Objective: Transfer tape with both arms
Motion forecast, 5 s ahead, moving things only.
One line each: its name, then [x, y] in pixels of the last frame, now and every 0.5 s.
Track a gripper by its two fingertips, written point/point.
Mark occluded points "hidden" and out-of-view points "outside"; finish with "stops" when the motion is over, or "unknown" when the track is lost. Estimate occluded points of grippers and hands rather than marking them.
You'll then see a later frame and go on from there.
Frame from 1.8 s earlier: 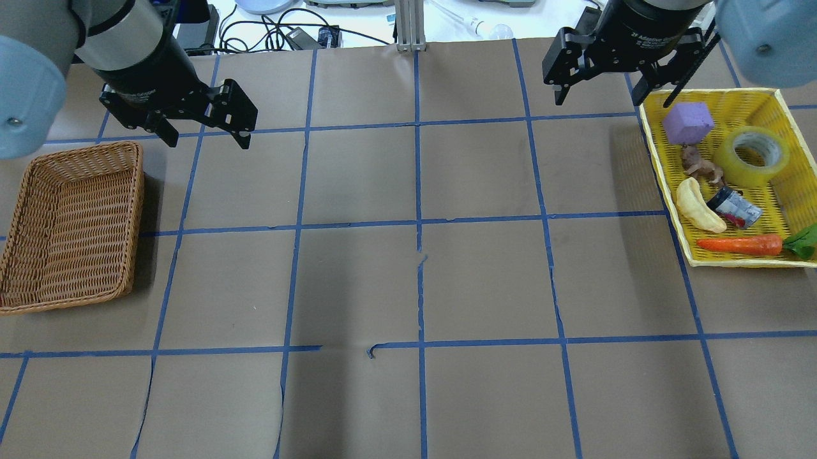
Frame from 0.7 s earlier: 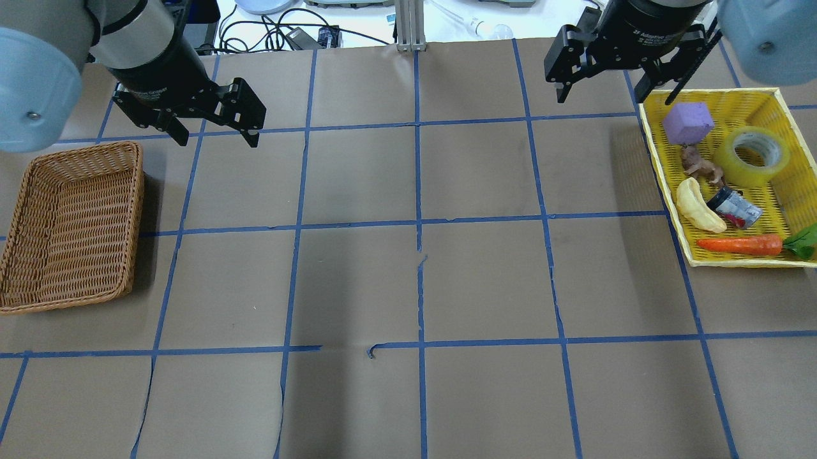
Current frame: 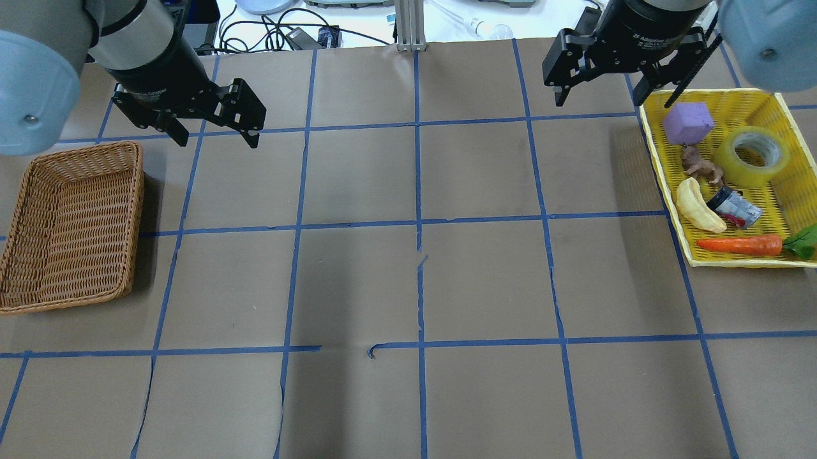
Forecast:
yellow tape roll: [752, 156] [752, 156] [752, 156] [752, 156] [752, 156] [752, 156] [752, 156] [752, 156] [752, 156] [755, 154] [725, 130]
robot's right gripper: [561, 100]/[633, 100] [561, 99]/[633, 99] [561, 99]/[633, 100] [564, 99]/[636, 99] [609, 91]/[677, 91] [724, 123]/[776, 110] [755, 160]/[796, 144] [741, 171]/[778, 154] [732, 174]/[759, 161] [740, 168]/[749, 163] [721, 134]/[730, 129]

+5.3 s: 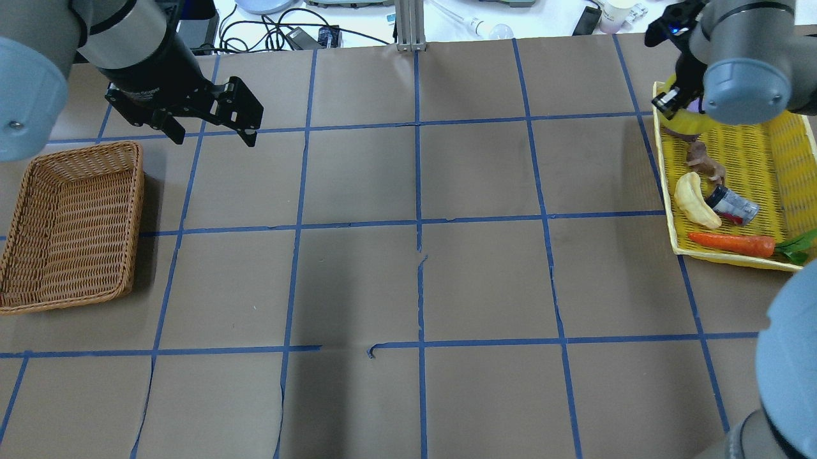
yellow tape roll: [687, 108] [577, 147] [467, 186] [427, 233] [421, 252] [422, 254] [423, 255] [423, 255] [423, 255] [423, 255] [416, 245]
robot's left gripper: [185, 139]/[251, 141] [181, 138]/[247, 139] [176, 135]/[243, 135] [175, 134]/[242, 134] [176, 132]/[243, 133] [174, 132]/[242, 132] [184, 135]/[250, 135] [290, 169]/[347, 170] [365, 220]/[414, 220] [379, 254]/[424, 254] [392, 260]/[414, 260]
robot's right gripper: [673, 114]/[683, 108] [539, 131]/[550, 128] [437, 175]/[448, 174] [388, 226]/[399, 226] [393, 248]/[408, 248] [390, 206]/[438, 203] [481, 147]/[542, 139] [566, 113]/[633, 97] [568, 107]/[635, 91] [569, 112]/[636, 96] [569, 103]/[638, 93]

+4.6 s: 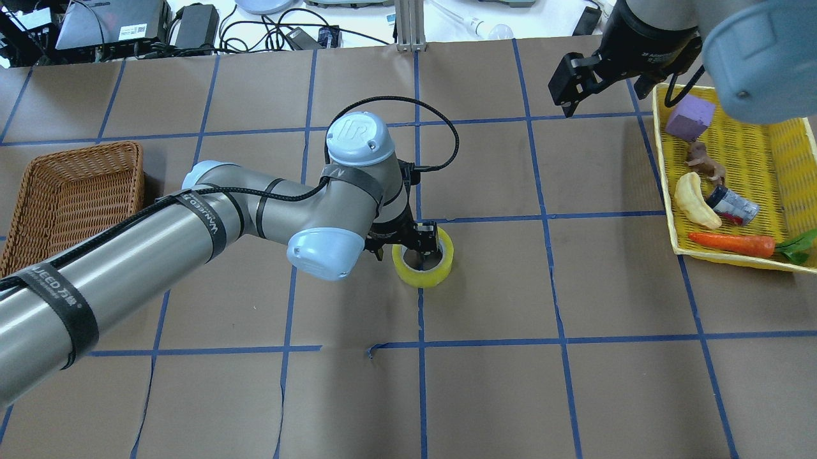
yellow tape roll: [423, 255] [415, 242] [403, 226] [274, 190] [137, 187] [101, 205] [86, 220] [80, 227] stops
robot's left gripper: [381, 256]/[423, 256] [396, 261]/[410, 261] [373, 227]/[383, 226] [247, 174]/[258, 174] [105, 182]/[117, 183] [23, 215]/[33, 216] [42, 222]/[51, 223] [40, 215]/[64, 217] [43, 166]/[83, 174] [102, 118]/[149, 123] [176, 119]/[234, 120]
robot's right gripper: [569, 110]/[636, 94] [569, 103]/[639, 94] [556, 118]/[625, 113] [554, 124]/[623, 119] stops

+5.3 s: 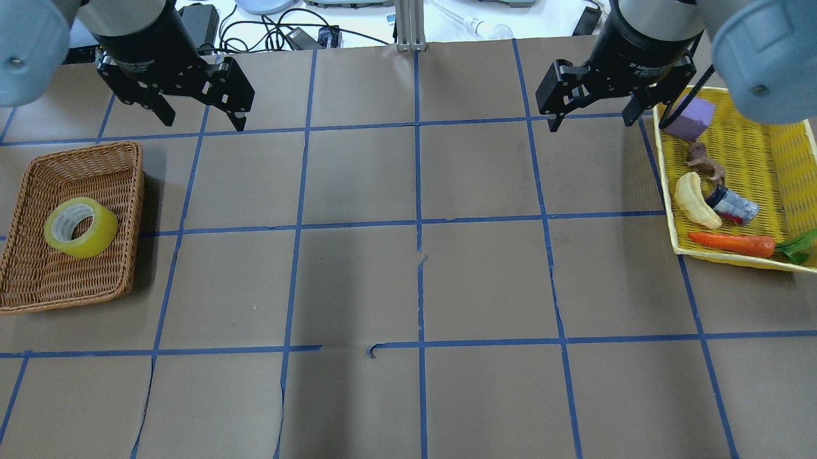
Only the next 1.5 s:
robot's left gripper: [174, 121]/[239, 125] [163, 131]/[233, 135] stops

